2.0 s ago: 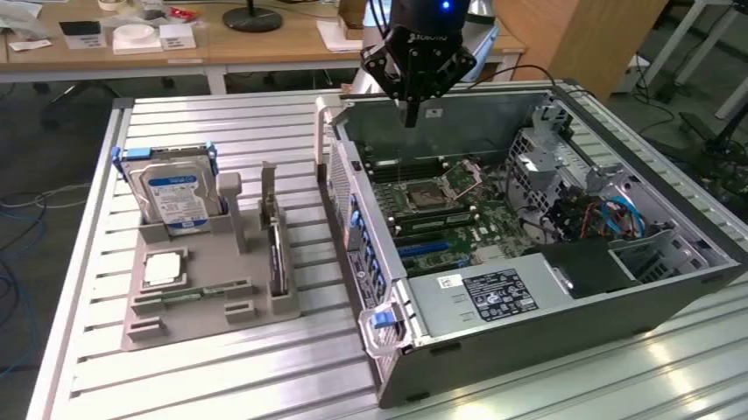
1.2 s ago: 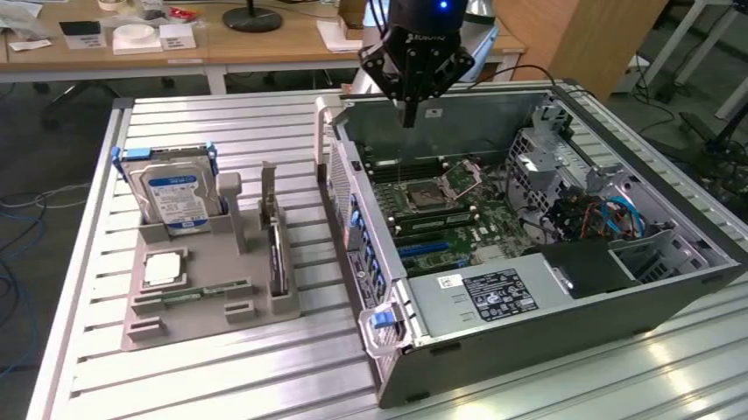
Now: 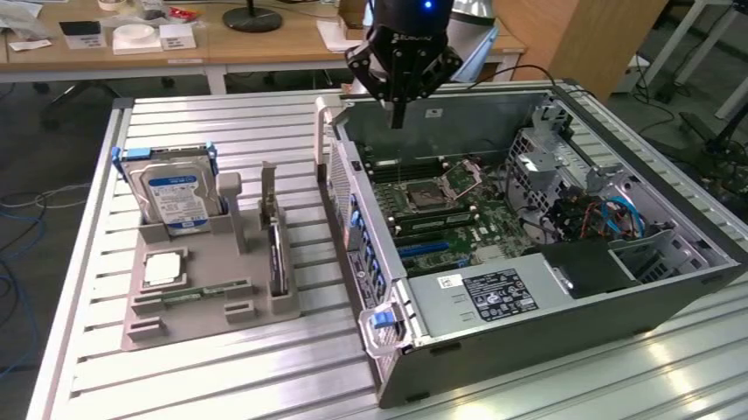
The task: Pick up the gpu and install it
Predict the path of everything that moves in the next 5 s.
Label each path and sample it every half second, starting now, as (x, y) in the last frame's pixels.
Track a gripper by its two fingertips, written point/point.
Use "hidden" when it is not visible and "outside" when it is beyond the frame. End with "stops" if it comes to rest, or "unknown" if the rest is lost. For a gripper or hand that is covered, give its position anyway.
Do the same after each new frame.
gripper: (394, 125)/(393, 125) (387, 126)/(387, 126) (383, 126)/(382, 126) (379, 127)/(378, 127) (374, 127)/(374, 127) (369, 127)/(369, 127) (365, 128)/(365, 128) (361, 128)/(360, 128) (356, 129)/(355, 129) (351, 129)/(351, 129) (346, 130)/(345, 130)

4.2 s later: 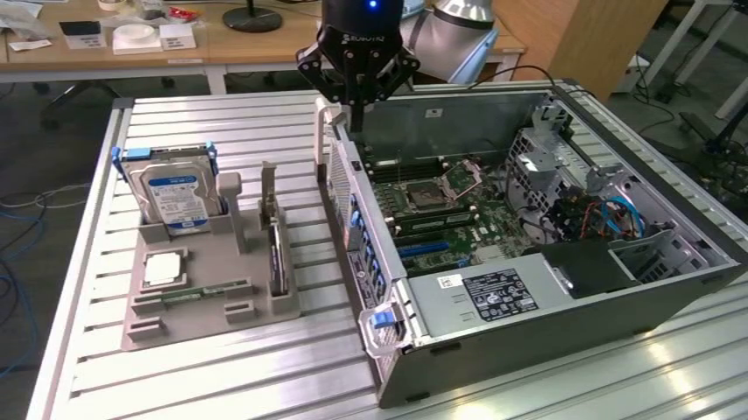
gripper: (354, 129)/(354, 129) (349, 129)/(349, 129) (344, 130)/(343, 130) (339, 131)/(338, 131) (333, 131)/(333, 131) (328, 132)/(328, 132) (322, 132)/(322, 132) (317, 133)/(317, 133) (312, 133)/(311, 133) (307, 134)/(307, 134) (302, 134)/(302, 134)

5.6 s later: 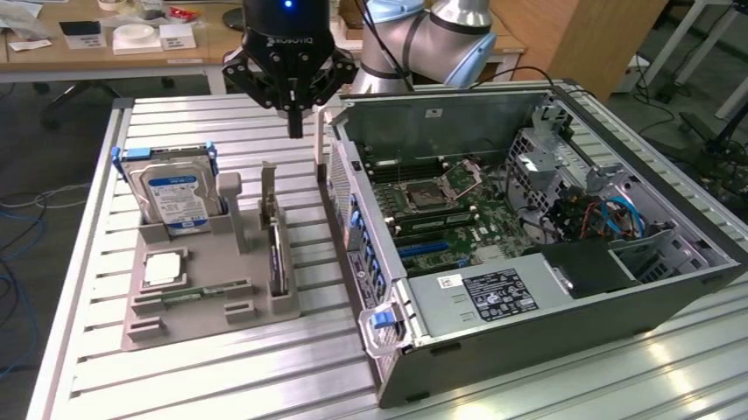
gripper: (295, 135)/(295, 135) (289, 136)/(288, 136) (282, 137)/(282, 137) (275, 138)/(275, 138) (266, 139)/(266, 139) (260, 139)/(260, 139) (260, 140)/(259, 140) (260, 140)/(259, 140) (260, 140)/(259, 140) (265, 139)/(253, 140) (273, 138)/(245, 140)

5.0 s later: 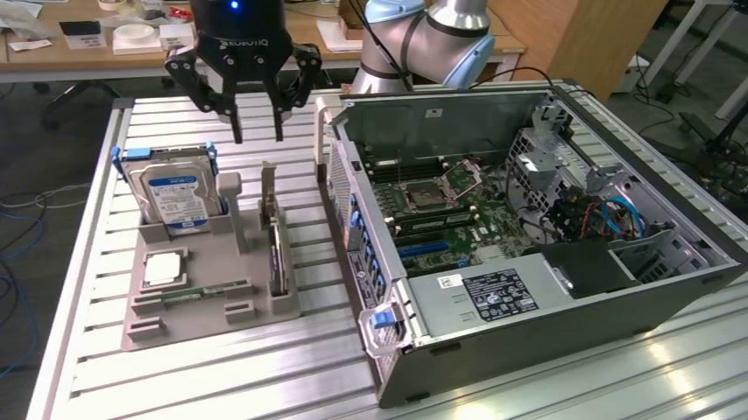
gripper: (273, 138)/(245, 140) (282, 136)/(236, 139) (284, 136)/(233, 139) (285, 138)/(233, 141) (285, 138)/(233, 141) (284, 142)/(233, 145) (284, 145)/(233, 148) (283, 148)/(233, 151) (283, 151)/(233, 154) stops

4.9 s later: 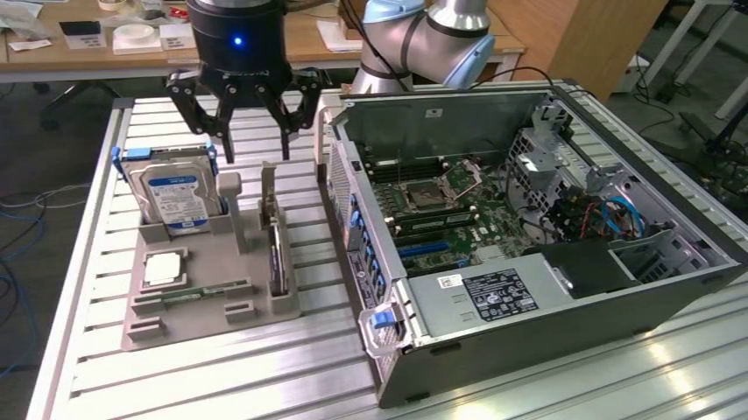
gripper: (283, 156)/(233, 159) (283, 159)/(234, 161) (283, 160)/(234, 163) (283, 162)/(233, 163) (283, 163)/(233, 164) (283, 165)/(233, 166) (283, 169)/(234, 171) (283, 174)/(234, 176) (283, 180)/(235, 182) (284, 185)/(236, 187) (284, 187)/(236, 189)

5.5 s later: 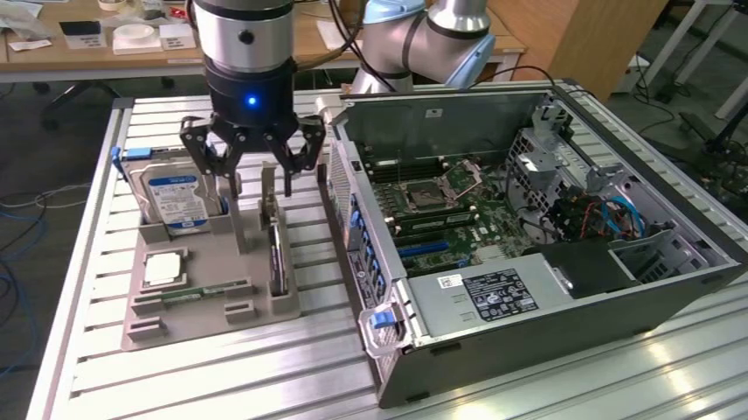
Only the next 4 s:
gripper: (285, 192)/(237, 194) (285, 197)/(238, 201) (286, 201)/(240, 205) (286, 205)/(240, 209) (286, 209)/(241, 214) (287, 214)/(242, 218) (287, 218)/(243, 223) (287, 221)/(243, 226) (288, 229)/(245, 234)

